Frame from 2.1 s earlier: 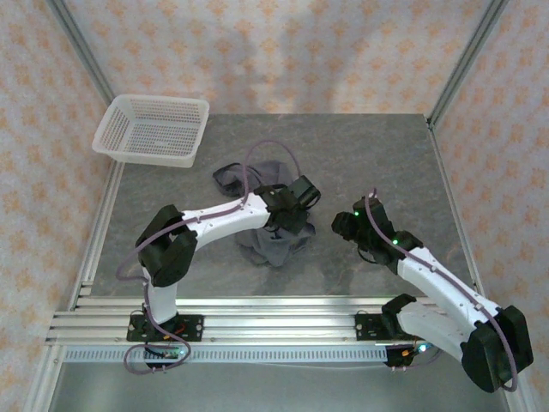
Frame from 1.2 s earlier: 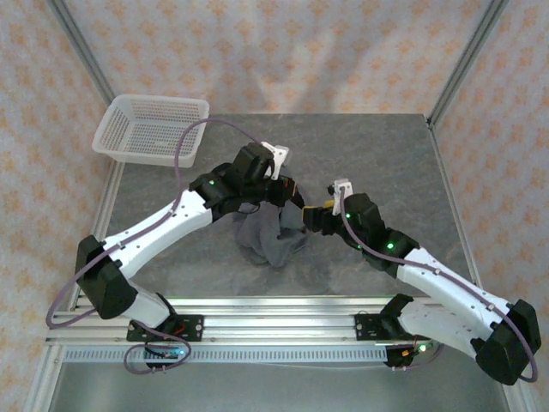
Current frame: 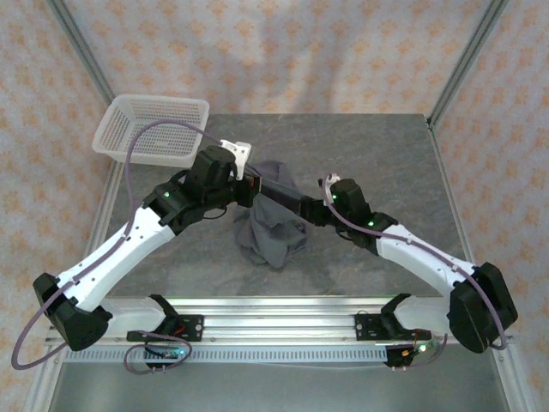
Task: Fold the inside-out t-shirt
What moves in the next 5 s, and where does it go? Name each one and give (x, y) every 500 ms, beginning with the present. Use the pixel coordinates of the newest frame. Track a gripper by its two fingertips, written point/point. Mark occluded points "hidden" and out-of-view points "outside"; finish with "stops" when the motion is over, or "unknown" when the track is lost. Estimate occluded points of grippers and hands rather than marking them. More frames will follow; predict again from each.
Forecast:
dark grey t-shirt: (264, 209) (265, 209) (266, 209) (266, 209) (266, 209) (266, 209) (266, 209) (266, 209) (269, 206) (279, 200) (282, 169)
robot's left gripper: (257, 180)/(257, 180) (281, 185)/(281, 185) (274, 230)/(275, 230) (244, 215)/(260, 223) (244, 217)/(261, 223) (243, 219)/(260, 225) (243, 218)/(260, 225) (243, 218)/(260, 225) (240, 219)/(257, 222) (252, 247)/(272, 252) (246, 188)/(246, 188)
robot's right gripper: (303, 206)/(316, 204) (308, 196)/(325, 195) (310, 207)/(327, 211) (301, 224)/(313, 226) (283, 227)/(294, 228) (274, 229)/(280, 229) (271, 236)/(278, 236) (272, 238)/(274, 238) (299, 192)/(299, 192) (323, 144)/(323, 144) (355, 120)/(355, 120)

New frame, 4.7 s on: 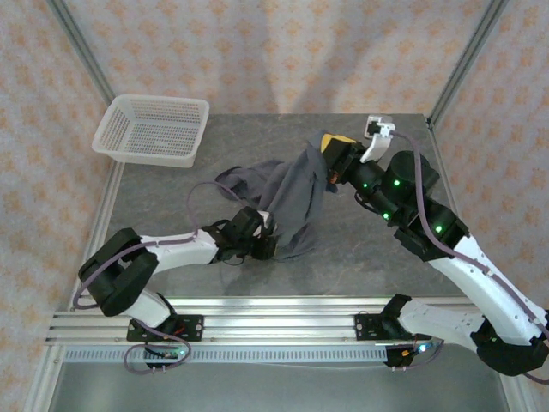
dark grey t-shirt: (285, 196) (280, 151) (270, 172) (281, 196) (286, 205) (289, 207) (295, 197) (299, 197) stops
robot's left gripper: (264, 245)/(273, 247) (191, 112)/(192, 112) (224, 52)/(225, 52) (249, 113)/(272, 114) (300, 241)/(313, 254) (308, 276)/(316, 283) (227, 216)/(234, 217) (216, 224)/(228, 224) (238, 218)/(257, 223) (216, 217)/(228, 220) (222, 214)/(222, 214)
robot's right gripper: (327, 136)/(327, 136) (382, 107)/(382, 107) (396, 92)/(396, 92) (370, 137)/(370, 137) (378, 128)/(378, 128) (371, 135)/(371, 135) (440, 156)/(440, 156) (401, 192)/(401, 192) (381, 191)/(381, 191) (401, 195)/(401, 195) (403, 194)/(403, 194)

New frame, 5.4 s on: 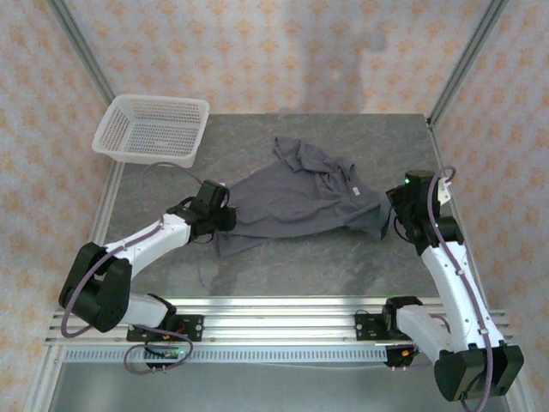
dark grey t-shirt: (302, 198) (302, 197) (306, 190) (313, 173) (321, 156) (329, 137) (327, 113) (327, 135) (330, 154) (323, 150) (315, 147)
robot's left gripper: (221, 217)/(231, 217) (222, 228)/(224, 228) (185, 142)/(185, 142) (120, 50)/(120, 50) (123, 58)/(123, 58) (167, 45)/(167, 45) (131, 58)/(131, 58) (122, 54)/(122, 54) (188, 16)/(188, 16) (181, 6)/(181, 6) (240, 170)/(240, 170)
robot's right gripper: (402, 194)/(402, 194) (400, 194)/(400, 194) (439, 117)/(439, 117) outside outside outside outside outside outside outside (347, 175)/(347, 175)

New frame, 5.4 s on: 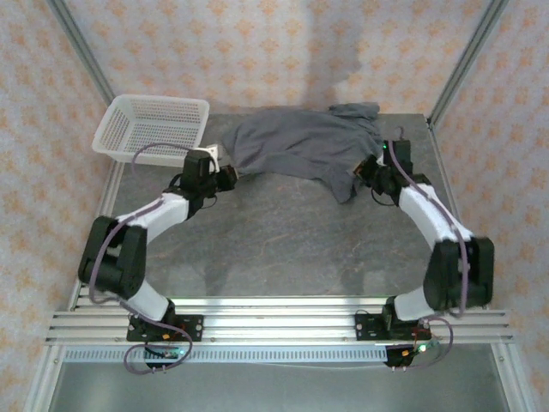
dark grey t-shirt: (309, 144) (317, 172) (326, 199) (328, 204) (328, 204) (330, 207) stops
robot's left gripper: (235, 172)/(235, 172) (207, 208)/(207, 208) (191, 223)/(204, 219) (217, 161)/(233, 156) (237, 170)/(237, 170) (266, 190)/(267, 190) (234, 186)/(246, 186) (238, 198)/(249, 194) (245, 189)/(245, 189) (229, 209)/(229, 209) (227, 201)/(235, 197)
robot's right gripper: (358, 169)/(358, 169) (396, 233)/(396, 233) (415, 248)/(418, 262) (345, 175)/(354, 183) (332, 181)/(342, 188) (333, 180)/(344, 187) (318, 183)/(329, 189) (284, 182)/(295, 186) (265, 179)/(278, 183) (285, 193)/(285, 193) (289, 192)/(294, 193)

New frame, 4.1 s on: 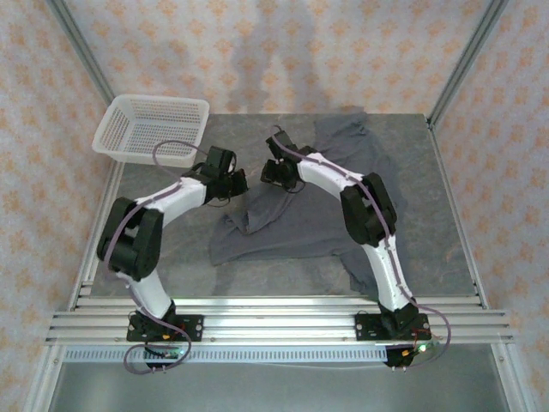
dark grey t-shirt: (331, 209) (331, 209) (331, 209) (331, 209) (326, 205) (319, 202) (317, 201) (317, 201) (313, 191) stops
robot's left gripper: (243, 185)/(243, 185) (227, 219)/(227, 219) (230, 191)/(241, 186) (244, 191)/(244, 191) (233, 122)/(233, 122) (210, 118)/(215, 114) (231, 131)/(231, 131) (243, 199)/(243, 199) (232, 176)/(232, 176) (227, 180)/(235, 177) (219, 196)/(227, 193)
robot's right gripper: (266, 179)/(277, 182) (287, 194)/(287, 194) (290, 186)/(296, 188) (303, 178)/(310, 180) (309, 181)/(316, 184) (322, 182)/(331, 185) (384, 207)/(385, 208) (375, 214)/(375, 214) (370, 209)/(370, 209) (396, 216)/(402, 224) (376, 233)/(378, 235)

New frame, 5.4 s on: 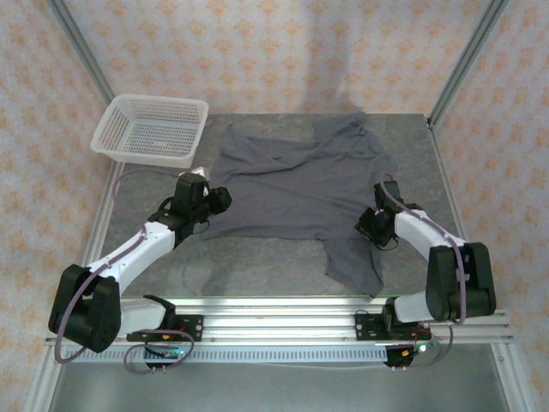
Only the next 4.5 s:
robot's left gripper: (219, 198)/(227, 194) (219, 198)/(227, 194) (219, 198)/(228, 195) (212, 206)/(221, 202) (207, 227)/(218, 221) (196, 232)/(206, 226) (202, 239)/(210, 233) (204, 232)/(204, 232) (194, 233)/(194, 233) (201, 192)/(201, 192)
robot's right gripper: (360, 229)/(366, 234) (392, 229)/(396, 235) (378, 236)/(381, 244) (392, 236)/(392, 236) (401, 226)/(401, 226) (400, 227)/(400, 227) (400, 228)/(400, 228) (403, 231)/(403, 231) (406, 240)/(406, 240) (409, 203)/(409, 203)

